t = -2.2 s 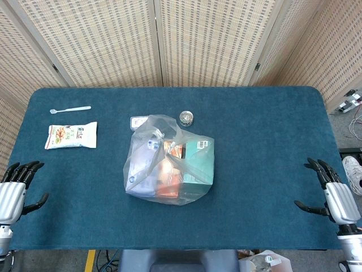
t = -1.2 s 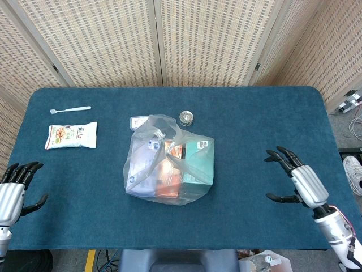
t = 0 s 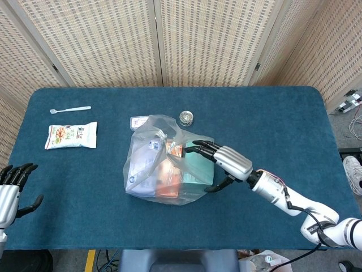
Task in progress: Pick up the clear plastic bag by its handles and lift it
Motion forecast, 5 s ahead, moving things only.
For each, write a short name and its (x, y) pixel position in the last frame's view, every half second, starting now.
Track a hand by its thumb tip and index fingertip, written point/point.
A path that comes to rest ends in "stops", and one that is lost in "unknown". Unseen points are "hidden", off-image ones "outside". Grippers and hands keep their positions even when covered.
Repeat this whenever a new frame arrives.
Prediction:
right robot hand: (205, 190)/(184, 150) (189, 192)/(169, 153) (189, 200)/(167, 164) (186, 202)/(163, 166) (183, 199)/(162, 161) (188, 187)/(171, 148) (193, 188)/(176, 150) (184, 194)/(163, 155) (180, 189)/(165, 145) (185, 179)/(176, 131) (183, 175)/(170, 126)

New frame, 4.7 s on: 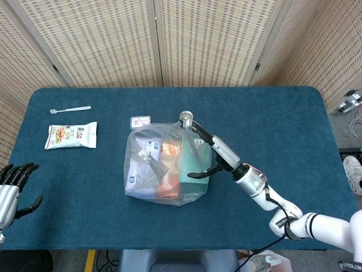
left robot hand: (42, 196)/(38, 165) (39, 198)/(35, 167) (40, 195)/(36, 165) (50, 186)/(50, 157) (75, 167)/(82, 140) (104, 162)/(117, 137) (122, 155)/(137, 134) (137, 158)/(151, 140) (148, 163)/(160, 149) (151, 165)/(158, 155) (148, 163)/(152, 156)
right robot hand: (187, 175)/(181, 125) (180, 175)/(163, 126) (184, 163)/(170, 120) (200, 159)/(189, 120) (207, 159)/(197, 121) (208, 155)/(200, 119) (208, 151)/(200, 117) stops

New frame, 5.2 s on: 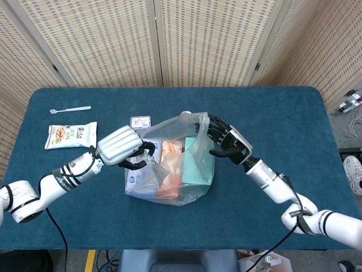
clear plastic bag with groceries: (170, 160) (171, 162) (171, 164) (169, 167) (167, 168) (167, 168) (166, 169) (165, 170) (164, 170) stops
left robot hand: (146, 163)/(150, 156) (135, 154)/(138, 146) (128, 150)/(130, 142) (128, 147)/(131, 139) (132, 148)/(136, 141) (137, 149)/(142, 141) (141, 148)/(146, 139) (143, 144)/(148, 136) (140, 140)/(149, 128) (136, 140)/(152, 109) (133, 138)/(147, 90)
right robot hand: (209, 151)/(200, 116) (196, 161)/(184, 122) (179, 173)/(162, 130) (171, 187)/(149, 143) (160, 192)/(140, 146) (157, 192)/(138, 146) (156, 191)/(133, 147) (154, 189)/(127, 149) (154, 181)/(125, 146) (153, 179)/(121, 143) (150, 181)/(118, 144)

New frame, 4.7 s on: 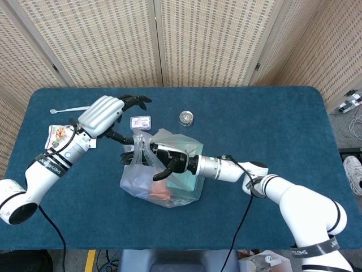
clear plastic bag with groceries: (163, 169) (162, 169) (162, 169) (163, 170) (164, 171) (165, 172) (166, 170) (166, 167) (169, 163) (171, 156) (160, 152)
left robot hand: (135, 141)/(152, 101) (132, 136)/(144, 82) (137, 138)/(149, 84) (138, 134)/(149, 79) (133, 128)/(138, 77) (115, 104)/(104, 50) (90, 94)/(65, 34) (74, 103)/(44, 42) (66, 111)/(35, 50) (66, 120)/(37, 59) (64, 122)/(34, 61)
right robot hand: (153, 179)/(121, 143) (149, 182)/(117, 146) (150, 182)/(116, 145) (154, 183)/(116, 147) (156, 185)/(117, 149) (160, 181)/(119, 145) (166, 163)/(124, 130) (171, 145)/(132, 118) (167, 124)/(150, 108) (161, 108)/(150, 96) (152, 100)/(141, 86)

